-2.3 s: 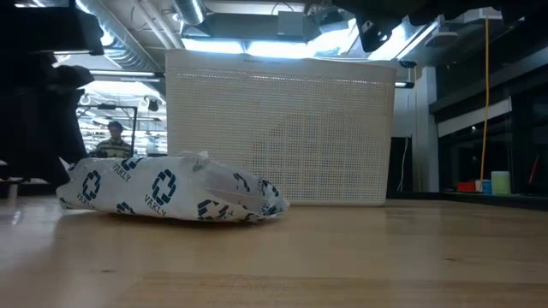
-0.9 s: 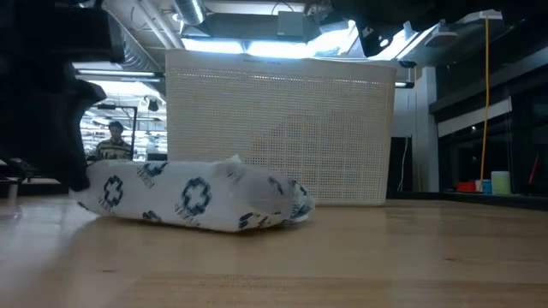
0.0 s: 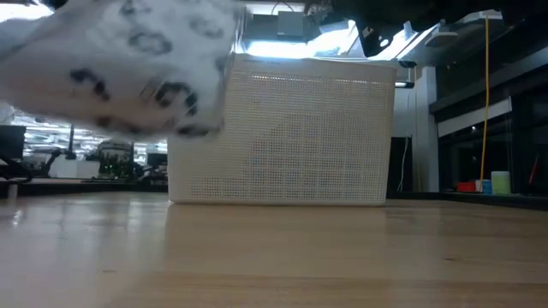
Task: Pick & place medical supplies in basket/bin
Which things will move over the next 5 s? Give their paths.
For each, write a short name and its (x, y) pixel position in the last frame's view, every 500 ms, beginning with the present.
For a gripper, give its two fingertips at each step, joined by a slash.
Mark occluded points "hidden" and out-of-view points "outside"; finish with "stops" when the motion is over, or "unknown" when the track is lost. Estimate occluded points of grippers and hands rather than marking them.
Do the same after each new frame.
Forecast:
white packet with blue Vakly logos: (116, 62) hidden hidden (233, 2) hidden hidden hidden hidden hidden hidden hidden
robot's left gripper: outside outside outside outside (255, 9)/(255, 9) (255, 92)/(255, 92) (253, 114)/(253, 114) (246, 128)/(245, 128) (244, 109)/(241, 112) (233, 44)/(231, 42) (188, 20)/(188, 20)
robot's right gripper: (338, 11)/(337, 12) (338, 11)/(337, 12) (338, 10)/(337, 12) (337, 12)/(336, 12) (337, 15)/(336, 16) (329, 29)/(328, 30) (326, 38)/(325, 39) (326, 40)/(326, 40) (327, 42)/(327, 42) (328, 44)/(327, 44) (330, 50)/(329, 50)

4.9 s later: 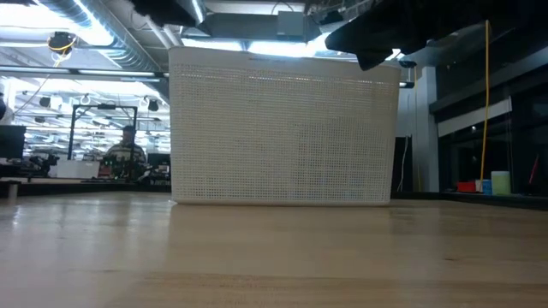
robot's left gripper: (196, 23)/(196, 23) (160, 31)/(160, 31) (141, 31)/(141, 31) (144, 41)/(144, 41) (148, 51)/(148, 51) (148, 51)/(148, 51) (148, 51)/(148, 51) (149, 61)/(149, 61) stops
robot's right gripper: (330, 50)/(329, 50) (330, 49)/(329, 50) (328, 46)/(328, 47) (324, 49)/(323, 49) (321, 22)/(321, 23) outside (447, 2)/(446, 3) (455, 36)/(454, 36) (447, 47)/(447, 48) stops

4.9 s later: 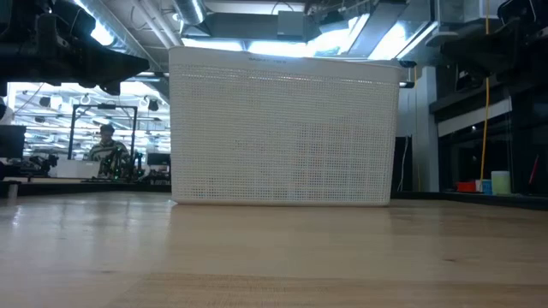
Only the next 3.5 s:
robot's right gripper: (448, 49)/(447, 50) (462, 55)/(461, 55) (475, 60)/(474, 60) stops

